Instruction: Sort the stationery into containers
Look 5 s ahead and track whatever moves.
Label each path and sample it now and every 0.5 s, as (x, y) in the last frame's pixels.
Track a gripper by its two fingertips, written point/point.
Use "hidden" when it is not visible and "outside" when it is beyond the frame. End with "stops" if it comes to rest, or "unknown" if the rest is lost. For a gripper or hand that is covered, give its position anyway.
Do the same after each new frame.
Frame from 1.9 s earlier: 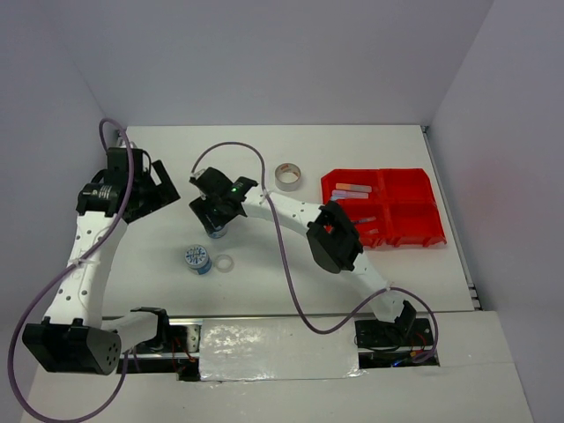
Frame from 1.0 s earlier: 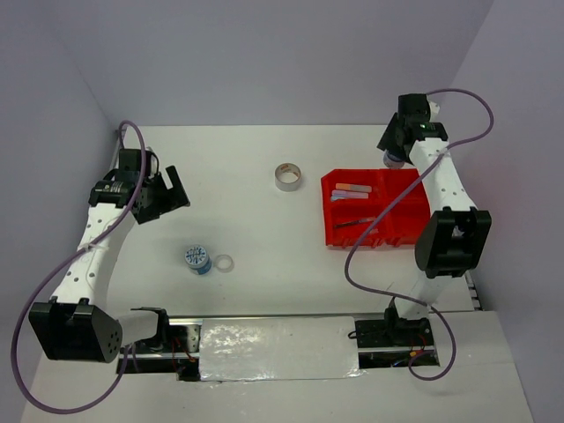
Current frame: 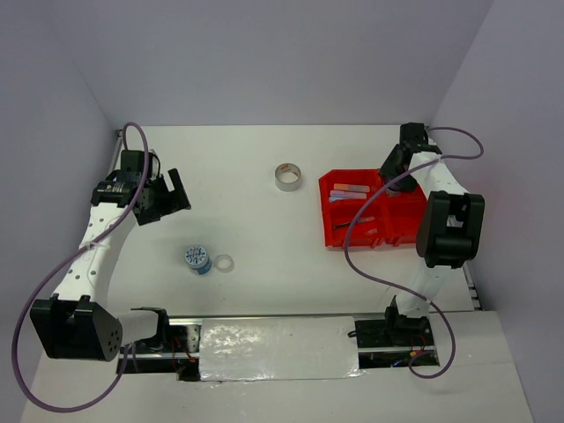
blue jar with patterned lid: (198, 259) (198, 259) (198, 259) (198, 259) (198, 259) (199, 261) hidden (425, 166) (419, 173) (414, 179) (414, 182)
robot's left gripper: (160, 217)/(188, 206) (160, 217)/(189, 206) (125, 215)/(154, 197) (113, 219)/(142, 199) (121, 218)/(150, 199) (123, 217)/(152, 198) (131, 215)/(160, 198) (155, 210)/(185, 198) (163, 211)/(192, 201) stops
robot's right gripper: (385, 179)/(402, 190) (383, 175)/(406, 190) (256, 182)/(284, 175) (180, 261)/(200, 240) (185, 267)/(201, 248) (191, 269)/(204, 251) (309, 118)/(333, 123) (420, 155)/(438, 169) (409, 166)/(426, 179) (413, 169)/(427, 184) (417, 173)/(429, 189)

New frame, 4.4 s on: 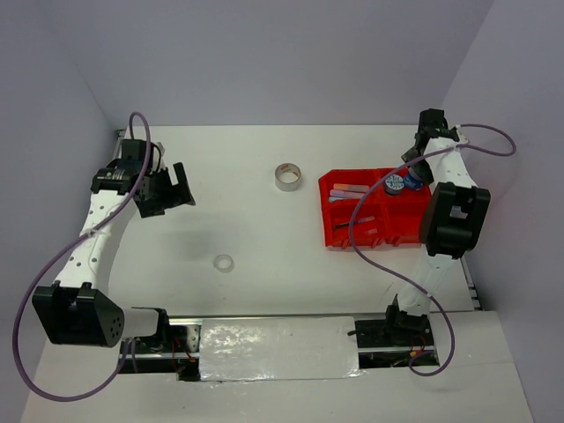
large tape roll: (288, 177) (288, 177) (288, 177) (288, 177) (288, 177) (296, 171) (311, 160) (326, 148) (396, 204) (413, 218) (414, 221)
robot's left gripper: (164, 211)/(193, 202) (165, 212)/(194, 203) (167, 212)/(195, 203) (168, 212)/(197, 203) (166, 213)/(195, 203) (167, 214)/(196, 205) (168, 214)/(197, 206) (169, 214)/(198, 207) (174, 214)/(203, 206) stops
robot's right gripper: (412, 169)/(426, 184) (417, 173)/(430, 189) (413, 177)/(425, 193) (412, 163)/(430, 183) (282, 154)/(302, 149) (274, 179)/(287, 172) (277, 191)/(285, 186) (292, 164)/(293, 164) (396, 205)/(397, 206) (401, 211)/(402, 211) (403, 214)/(404, 214)

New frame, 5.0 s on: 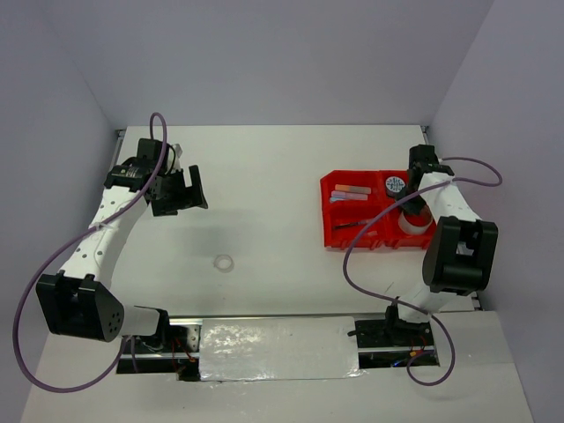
small clear tape roll: (224, 263) (224, 263) (224, 263) (224, 263) (224, 263) (239, 252) (398, 210) (424, 215) (416, 215) (411, 220) (410, 222)
robot's left gripper: (178, 212)/(206, 205) (178, 212)/(206, 205) (162, 213)/(191, 203) (116, 219)/(144, 198) (129, 221)/(157, 202) (137, 221)/(165, 203) (157, 217)/(185, 204) (170, 221)/(198, 209) (175, 221)/(202, 211) (178, 219)/(205, 209) (179, 214)/(207, 205)
robot's right gripper: (403, 214)/(404, 214) (391, 208)/(414, 224) (320, 176)/(350, 182) (227, 246)/(238, 240) (222, 259)/(230, 253) (234, 254)/(234, 254) (423, 198)/(423, 198) (430, 227)/(430, 227) (420, 219)/(420, 219) (413, 215)/(424, 226) (401, 186)/(424, 204)

